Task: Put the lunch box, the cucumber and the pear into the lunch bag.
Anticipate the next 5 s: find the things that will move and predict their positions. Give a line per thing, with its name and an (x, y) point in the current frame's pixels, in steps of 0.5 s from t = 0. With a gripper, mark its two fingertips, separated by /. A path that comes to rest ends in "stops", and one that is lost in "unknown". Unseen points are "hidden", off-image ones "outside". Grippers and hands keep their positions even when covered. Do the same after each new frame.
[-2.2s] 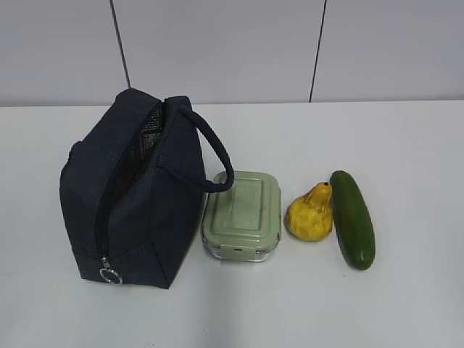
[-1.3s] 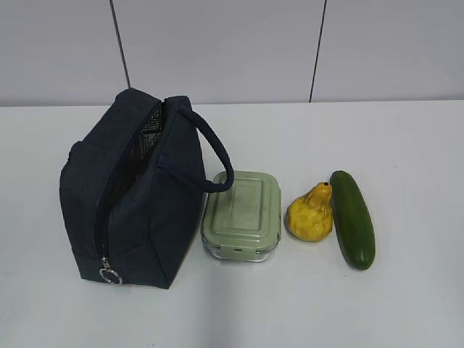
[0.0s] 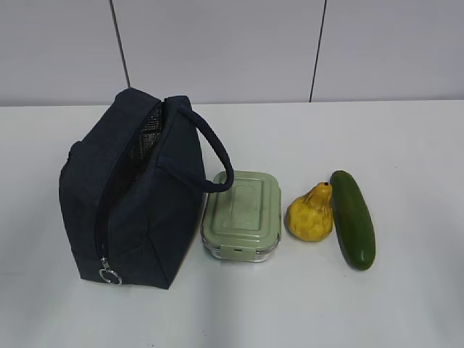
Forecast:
green cucumber: (353, 220) (353, 220) (353, 220) (353, 220) (353, 220) (353, 220) (353, 220) (353, 220) (352, 217) (350, 213) (294, 149)
robot's left gripper: outside (26, 163)/(42, 164) (51, 178)/(66, 180) (69, 181)/(83, 183) (85, 177)/(85, 177) stops
robot's right gripper: outside (450, 232)/outside (412, 210)/(449, 208) (397, 212)/(432, 211) (391, 214)/(425, 213) (369, 215)/(401, 217) (355, 227)/(392, 230) (346, 231)/(383, 235) (339, 248)/(375, 251) (344, 248)/(363, 250) (377, 188)/(398, 188)

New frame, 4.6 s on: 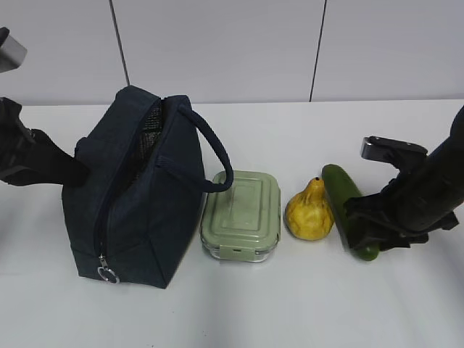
green cucumber: (349, 212) (273, 125) (194, 58) (132, 85) (140, 133) (150, 158) (157, 174) hidden hidden hidden hidden
robot's left gripper: (85, 177)/(85, 177) (85, 177)/(85, 177) (87, 174)/(87, 174) (88, 171)/(88, 171) stops
robot's right gripper: (355, 243)/(375, 244) (344, 154)/(363, 154) (192, 107)/(213, 114) (110, 132)/(134, 143) (130, 177)/(153, 181) (173, 220)/(196, 219) (137, 188)/(183, 182) (239, 149)/(280, 136) (315, 179)/(350, 173) (296, 183)/(328, 178) (298, 194)/(327, 188)

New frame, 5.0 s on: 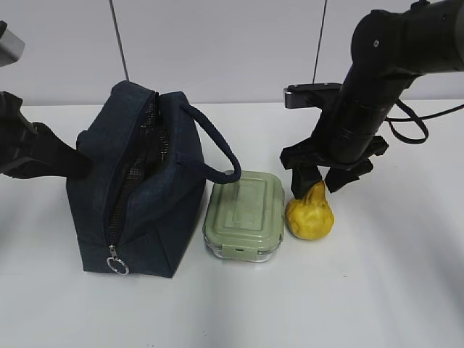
yellow pear: (310, 212) (284, 140) (225, 67) (150, 130) (141, 168) (137, 183) (132, 185) stops
robot's right gripper: (295, 193)/(326, 187) (314, 178)/(322, 176) (234, 42)/(244, 41) (142, 104)/(152, 101) (153, 151)/(168, 144) (171, 89)/(207, 82) (264, 146)/(295, 152) (264, 175)/(290, 189) (276, 187)/(299, 202) (270, 204)/(292, 220) (268, 199)/(291, 217)

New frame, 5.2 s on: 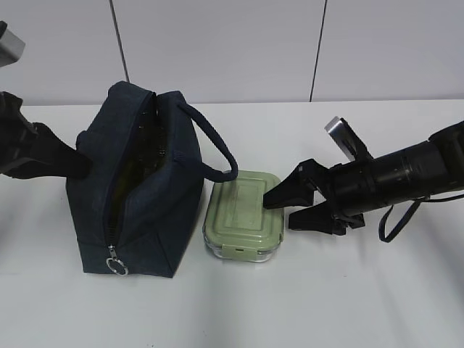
lunch box with green lid: (244, 216) (244, 216) (244, 216) (244, 216) (244, 216) (239, 217) (236, 212) (247, 149) (258, 86) (257, 53) (242, 49)
robot's right gripper: (266, 205)/(289, 223) (263, 201)/(285, 220) (265, 200)/(287, 218) (260, 202)/(283, 220) (255, 207)/(279, 223) (256, 207)/(281, 223) (250, 218)/(266, 231) (260, 209)/(273, 220) (286, 125)/(298, 136) (273, 24)/(286, 38) (281, 44)/(297, 54)

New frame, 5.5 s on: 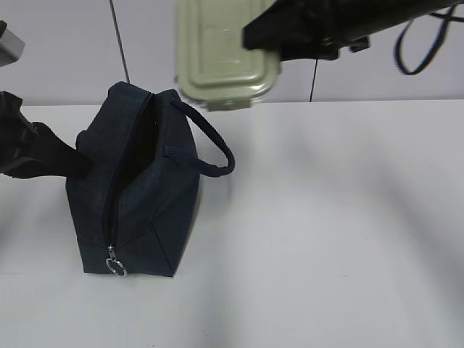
dark blue lunch bag: (134, 181) (136, 181) (144, 182) (147, 181) (140, 182) (141, 181) (141, 181) (147, 181) (198, 184) (202, 189) (205, 189)
lunch box with green lid: (228, 45) (131, 90) (173, 146) (176, 161) (150, 178) (158, 173) (158, 173) (166, 171) (220, 178) stops
yellow pear: hidden hidden (134, 200) (136, 202) hidden (130, 210) (130, 210) hidden (181, 207) (189, 217) (191, 220)
robot's left gripper: (87, 169)/(87, 169) (88, 169)/(88, 169) (89, 168)/(89, 168) (90, 168)/(90, 168) (89, 168)/(89, 168) (90, 168)/(90, 168) (90, 168)/(90, 168) (94, 173)/(94, 173) (131, 177)/(131, 177) (123, 170)/(143, 171) (74, 151)/(98, 159)
robot's right gripper: (239, 43)/(256, 53) (148, 75)/(169, 82) (198, 151)/(218, 149) (184, 159)/(205, 159) (145, 152)/(175, 150) (161, 113)/(193, 108) (184, 149)/(214, 143) (213, 161)/(214, 161) (264, 164)/(264, 164) (236, 145)/(271, 137) (267, 139)/(304, 130)

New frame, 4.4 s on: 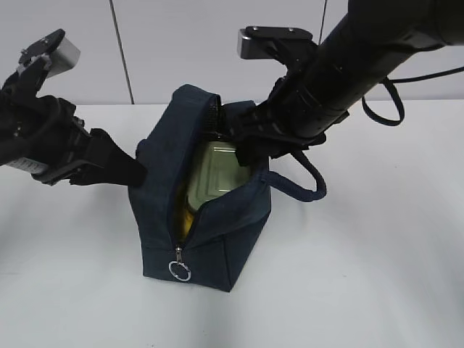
robot's left gripper: (128, 176)/(142, 177) (85, 141)/(109, 147) (64, 187)/(87, 201) (65, 207)/(85, 218) stops
robot's right gripper: (241, 158)/(268, 151) (256, 121)/(294, 113) (257, 256)/(293, 223) (232, 316)/(260, 276) (190, 323)/(217, 285) (173, 318)/(200, 282) (169, 303)/(190, 276) (172, 301)/(192, 277) (177, 292)/(188, 278) (192, 278)/(192, 278) (194, 287)/(194, 287)

